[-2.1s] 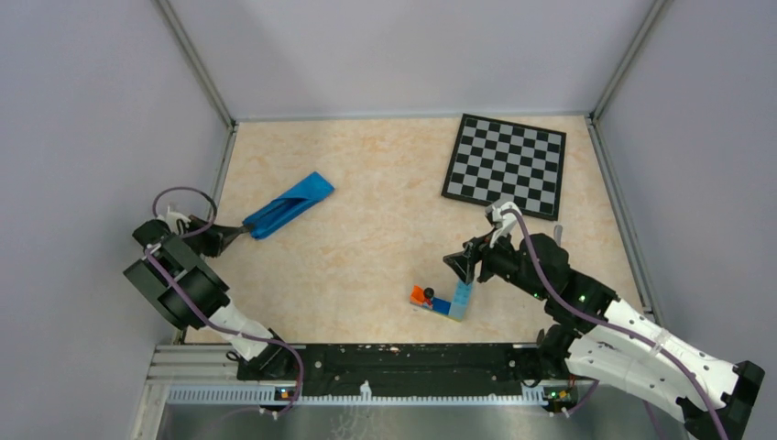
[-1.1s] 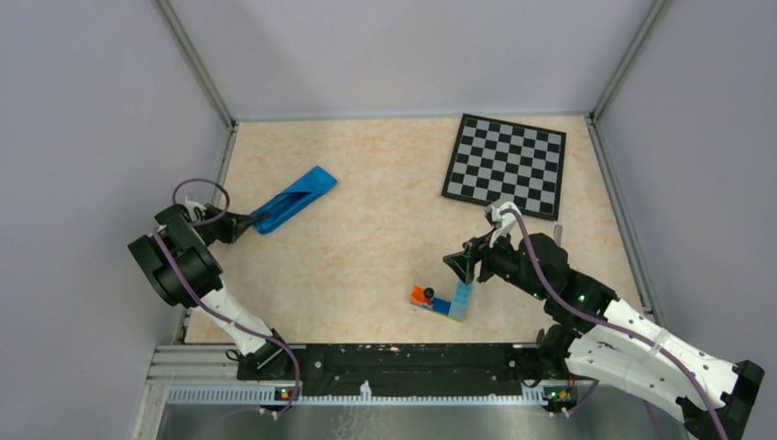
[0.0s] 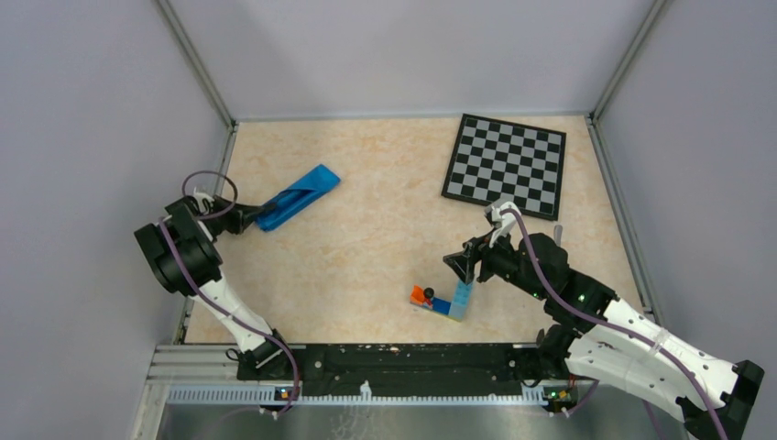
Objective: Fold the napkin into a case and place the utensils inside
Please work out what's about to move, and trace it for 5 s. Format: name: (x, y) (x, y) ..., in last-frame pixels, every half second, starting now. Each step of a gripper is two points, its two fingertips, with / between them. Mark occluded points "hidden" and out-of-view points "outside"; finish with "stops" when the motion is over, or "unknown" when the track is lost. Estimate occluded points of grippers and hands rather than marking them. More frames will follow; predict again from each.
silver table knife: (559, 265) (559, 265) (559, 265) (559, 265) (559, 265) (559, 265) (557, 266) (550, 270) (548, 272) (550, 256) (542, 236)
robot's left gripper: (263, 207)/(263, 207) (267, 207)/(268, 203) (248, 206)/(255, 192) (301, 177)/(319, 174) (339, 190)/(356, 196) (351, 199)/(369, 209) (354, 200)/(374, 213) (352, 199)/(372, 211) (351, 199)/(371, 211) (359, 202)/(377, 212) (424, 215)/(438, 217)
robot's right gripper: (445, 255)/(463, 243) (446, 255)/(463, 243) (446, 253)/(464, 242) (469, 225)/(495, 219) (549, 230)/(570, 247) (551, 253)/(567, 260) (556, 259)/(559, 260) (550, 268)/(553, 269) (552, 272)/(555, 273) (555, 252)/(557, 254) (552, 223)/(554, 225)

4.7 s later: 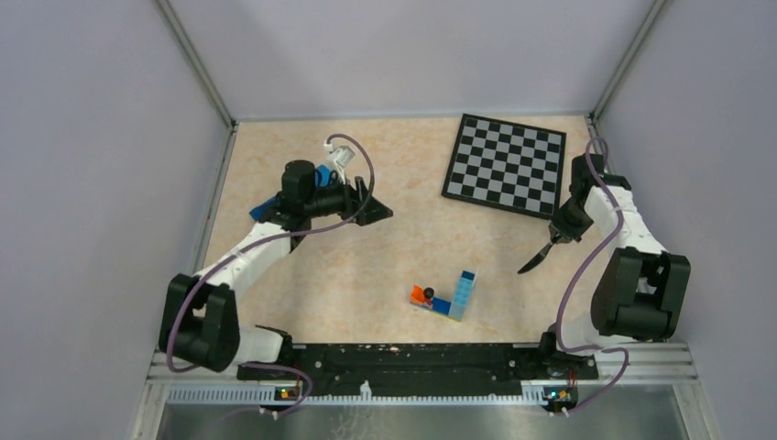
silver table knife: (550, 246) (536, 230) (538, 226) (554, 232) (556, 235) (557, 235) (557, 235) (558, 235) (558, 236) (554, 236) (549, 235)
robot's left gripper: (378, 206)/(392, 212) (466, 210)/(479, 214) (500, 236)/(511, 238) (486, 236)/(498, 237) (458, 213)/(473, 218) (429, 192)/(442, 203) (417, 196)/(428, 204) (416, 195)/(427, 202) (413, 191)/(422, 198) (408, 188)/(418, 194) (403, 189)/(414, 193)
robot's right gripper: (555, 240)/(558, 242) (545, 218)/(547, 221) (534, 212)/(536, 214) (534, 211)/(535, 212) (531, 223)/(553, 241) (551, 228)/(564, 245) (550, 240)/(555, 250) (550, 233)/(554, 243) (548, 240)/(548, 241) (546, 255)/(547, 256) (547, 237)/(548, 238)

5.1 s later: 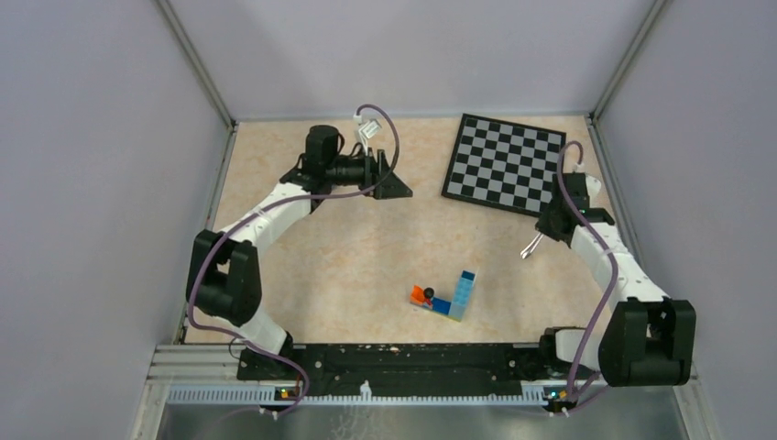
silver table knife: (546, 227) (493, 211) (459, 205) (450, 204) (435, 211) (388, 197) (371, 190) (371, 195) (384, 210) (396, 229) (392, 236)
robot's left gripper: (401, 187)/(411, 191) (392, 188)/(399, 187) (423, 191)/(431, 188) (434, 186)/(440, 183) (430, 189)/(430, 189) (378, 178)/(378, 178) (360, 173)/(360, 173) (359, 176)/(359, 176) (325, 196)/(340, 190) (341, 198)/(363, 221) (380, 220)/(386, 248)
robot's right gripper: (546, 229)/(546, 230) (501, 207)/(502, 207) (453, 209)/(453, 209) (449, 208)/(450, 207) (426, 221)/(450, 206) (407, 228)/(419, 222) (408, 222)/(409, 220) (407, 217)/(407, 217) (425, 224)/(425, 224) (431, 244)/(431, 244) (429, 249)/(429, 249)

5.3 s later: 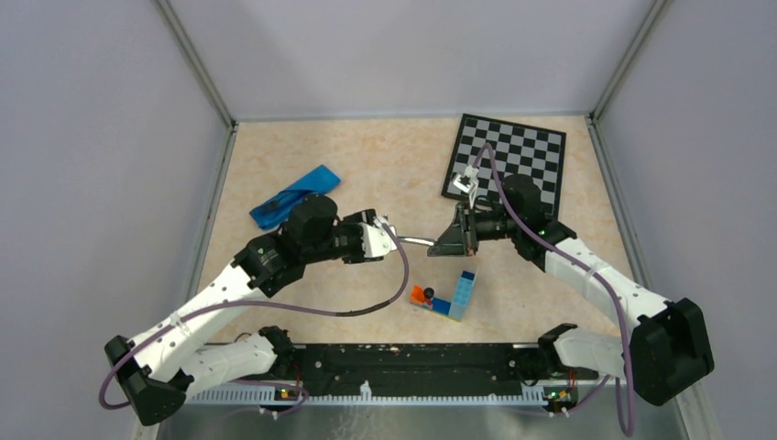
silver table knife: (391, 238) (390, 239) (388, 240) (373, 239) (329, 229) (285, 219) (275, 218) (278, 219) stops
robot's left gripper: (380, 225)/(384, 244) (385, 237)/(386, 250) (385, 242)/(385, 242) (363, 244)/(363, 244) (286, 228)/(286, 228) (273, 219)/(273, 219) (273, 222)/(273, 222) (277, 219)/(277, 219) (282, 214)/(285, 216) (278, 229)/(288, 232) (277, 237)/(287, 240)
robot's right gripper: (428, 251)/(428, 250) (427, 250)/(428, 250) (427, 250)/(427, 250) (432, 228)/(450, 223) (435, 254)/(453, 247) (430, 266)/(451, 253) stops

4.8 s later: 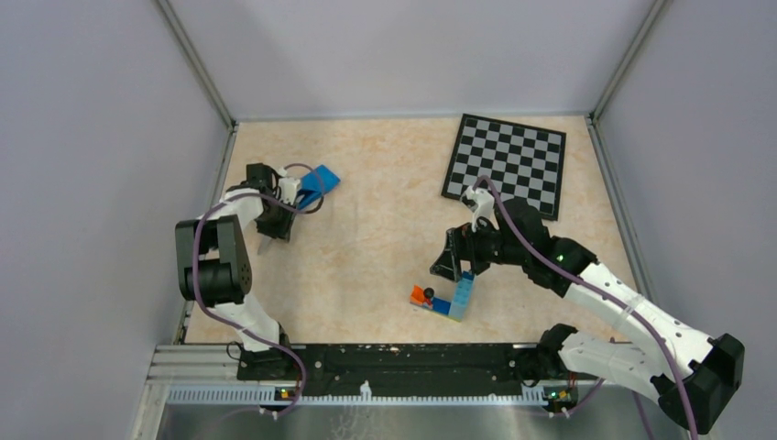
silver table knife: (280, 224) (281, 224) (281, 224) (282, 224) (281, 223) (282, 219) (285, 210) (289, 201) (291, 198) (294, 196) (299, 189)
robot's left gripper: (278, 237)/(288, 240) (263, 232)/(279, 235) (262, 239)/(278, 241) (266, 240)/(278, 242) (267, 241)/(273, 242) (271, 238)/(276, 240) (266, 224)/(270, 226) (271, 214)/(275, 216) (277, 215)/(281, 218) (277, 208)/(281, 211) (280, 202)/(284, 205)

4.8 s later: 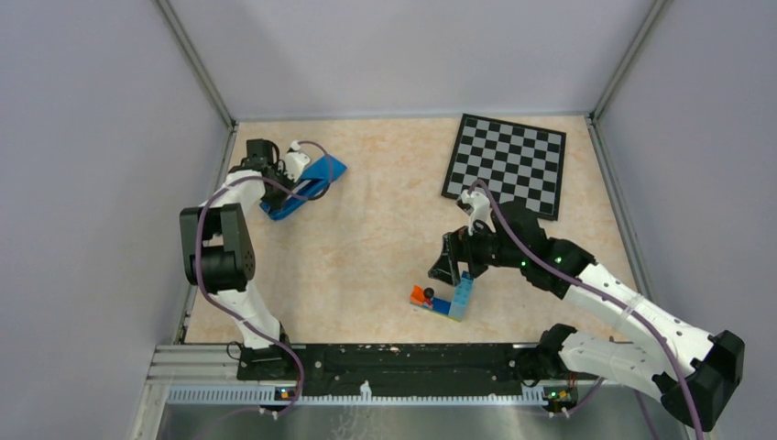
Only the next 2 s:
robot's left gripper: (278, 202)/(283, 205) (283, 199)/(287, 202) (290, 198)/(294, 201) (283, 191)/(296, 202) (274, 140)/(308, 153)
robot's right gripper: (430, 272)/(452, 257) (430, 271)/(453, 257) (430, 270)/(453, 256) (430, 269)/(453, 256) (453, 248)/(482, 238)

